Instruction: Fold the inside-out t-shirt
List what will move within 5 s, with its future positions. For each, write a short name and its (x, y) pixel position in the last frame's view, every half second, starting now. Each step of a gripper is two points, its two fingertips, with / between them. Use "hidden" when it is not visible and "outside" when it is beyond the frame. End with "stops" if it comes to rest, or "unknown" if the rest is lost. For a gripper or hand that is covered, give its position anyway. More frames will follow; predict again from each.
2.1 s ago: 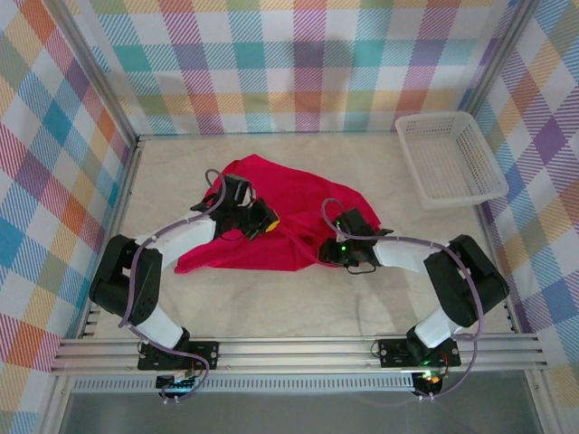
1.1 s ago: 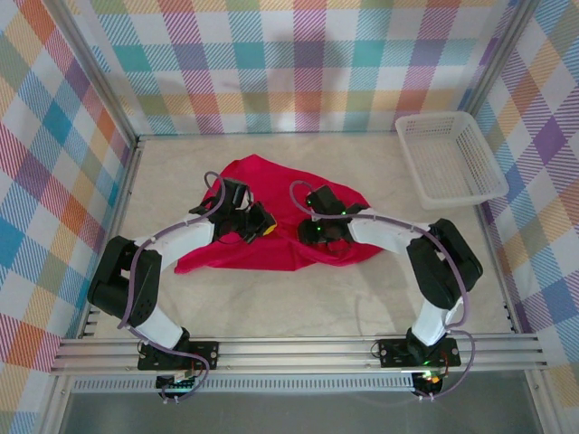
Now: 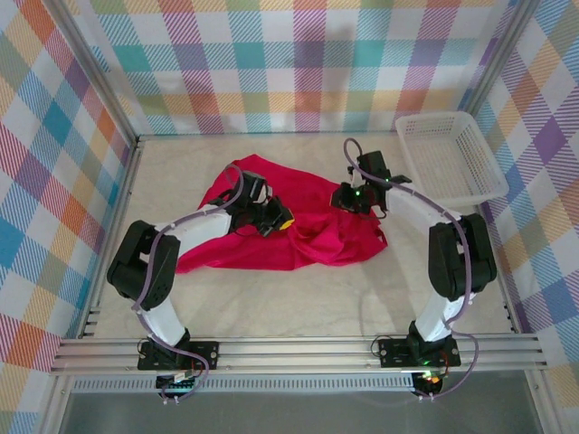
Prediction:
robot's left gripper: (293, 221)/(293, 221) (294, 219)/(294, 219) (293, 219)/(293, 219) (293, 219)/(293, 219) (297, 193)/(297, 193) (303, 194)/(303, 194) (301, 196)/(301, 196) (293, 195)/(293, 195) (288, 204)/(288, 204) stops
robot's right gripper: (333, 203)/(338, 205) (312, 212)/(315, 213) (317, 231)/(330, 235) (322, 223)/(323, 223) (328, 198)/(329, 198) (349, 179)/(351, 180) (324, 214)/(331, 218) (313, 184)/(325, 192) (320, 189)/(331, 196) (301, 198)/(314, 204) (305, 191)/(306, 191)

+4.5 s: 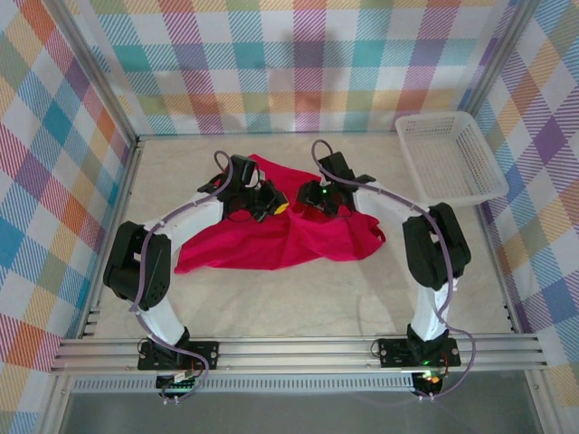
red t-shirt: (280, 220) (279, 219) (279, 218) (278, 218) (277, 218) (277, 218) (278, 217) (283, 214) (289, 211) (293, 212) (297, 210)
robot's left gripper: (286, 204)/(286, 204) (284, 202)/(284, 202) (277, 199)/(277, 199) (282, 193)/(282, 193) (223, 214)/(234, 201) (179, 269)/(189, 254) (186, 267)/(190, 261) (176, 235)/(176, 235) (169, 229)/(177, 215) (201, 285)/(209, 266) (205, 282)/(210, 269)
robot's right gripper: (301, 198)/(314, 204) (305, 191)/(306, 191) (327, 172)/(328, 172) (345, 189)/(346, 189) (366, 185)/(366, 185) (389, 193)/(390, 193) (388, 192)/(388, 192) (395, 171)/(396, 172) (401, 151)/(401, 152) (396, 160)/(396, 161) (394, 162)/(395, 162)

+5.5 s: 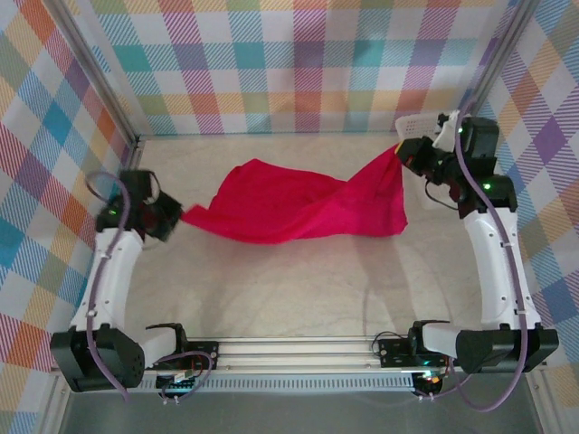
red t-shirt: (300, 203) (282, 190) (277, 205) (276, 225) (276, 238) (275, 237) (272, 232) stops
robot's left gripper: (178, 216)/(178, 216) (89, 122)/(89, 122) (118, 120)/(118, 120) (176, 185)/(190, 172) (188, 259)/(202, 245) (194, 263)/(207, 251) (211, 245)/(224, 236) (249, 242)/(271, 238) (282, 244)/(296, 244) (283, 243)/(283, 243) (270, 238)/(270, 238)
robot's right gripper: (399, 148)/(400, 148) (438, 114)/(439, 115) (427, 100)/(428, 100) (370, 151)/(384, 162) (330, 260)/(347, 265) (334, 284)/(341, 286) (321, 214)/(321, 214) (324, 208)/(336, 212) (322, 246)/(333, 252) (307, 259)/(308, 260) (320, 261)/(320, 261)

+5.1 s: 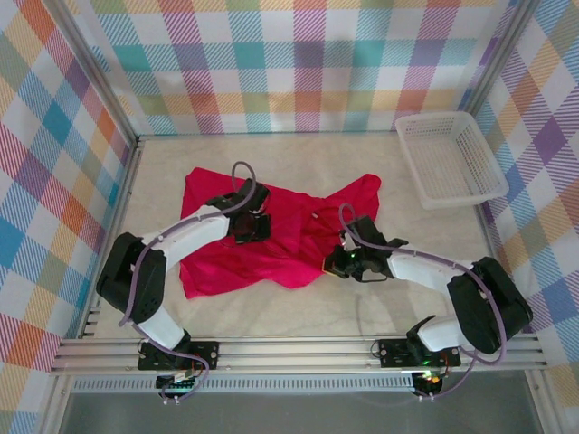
robot's left gripper: (262, 235)/(262, 235) (256, 239)/(278, 235) (274, 251)/(280, 250) (286, 203)/(286, 203) (260, 239)/(273, 236) (251, 250)/(267, 244) (262, 251)/(278, 243) (281, 248)/(282, 247) (270, 265)/(270, 265) (276, 260)/(276, 260) (275, 259)/(275, 259)
robot's right gripper: (324, 268)/(325, 269) (320, 264)/(321, 264) (313, 247)/(314, 247) (322, 267)/(323, 268) (320, 269)/(324, 270) (305, 249)/(317, 250) (302, 246)/(302, 246) (306, 244)/(307, 245) (323, 232)/(323, 232) (301, 239)/(309, 240) (294, 252)/(299, 254)

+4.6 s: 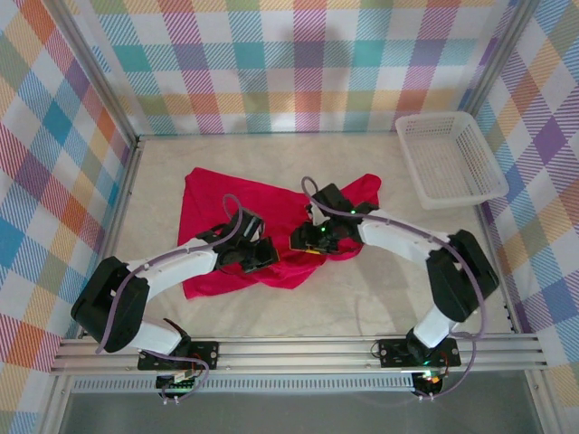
robot's left gripper: (276, 260)/(276, 260) (275, 258)/(275, 258) (279, 240)/(279, 240) (265, 248)/(277, 245) (281, 241)/(292, 242) (288, 243)/(296, 243) (289, 234)/(289, 234) (296, 223)/(296, 223) (284, 240)/(298, 240) (292, 239)/(292, 239) (274, 218)/(274, 218)
robot's right gripper: (293, 246)/(306, 248) (295, 249)/(296, 250) (299, 223)/(300, 224) (303, 222)/(304, 222) (300, 222)/(301, 222) (300, 221)/(301, 221) (305, 216)/(306, 217) (311, 214)/(315, 215) (324, 231)/(333, 233) (307, 242)/(313, 245) (313, 253)/(313, 253)

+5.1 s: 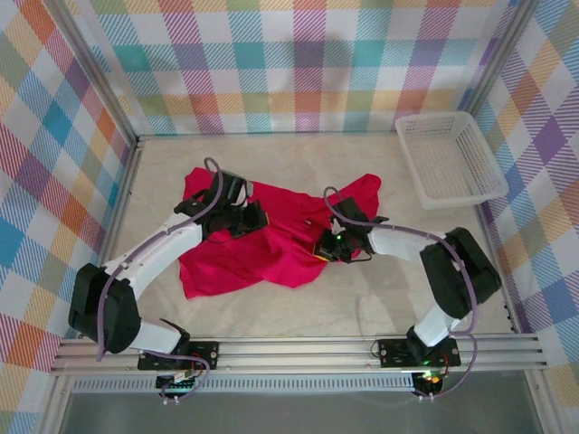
robot's left gripper: (266, 223)/(266, 223) (271, 240)/(271, 240) (275, 238)/(275, 238) (271, 237)/(271, 237) (269, 235)/(269, 235) (281, 216)/(281, 216) (259, 236)/(263, 235) (270, 248)/(286, 245) (280, 249)/(280, 249) (268, 228)/(268, 228) (278, 243)/(278, 243)
robot's right gripper: (316, 254)/(316, 254) (307, 244)/(313, 246) (296, 235)/(297, 235) (283, 246)/(294, 248) (285, 245)/(286, 245) (291, 214)/(292, 214) (292, 222)/(303, 225) (303, 226)/(310, 228) (290, 230)/(303, 234) (302, 210)/(302, 210) (316, 210)/(316, 210)

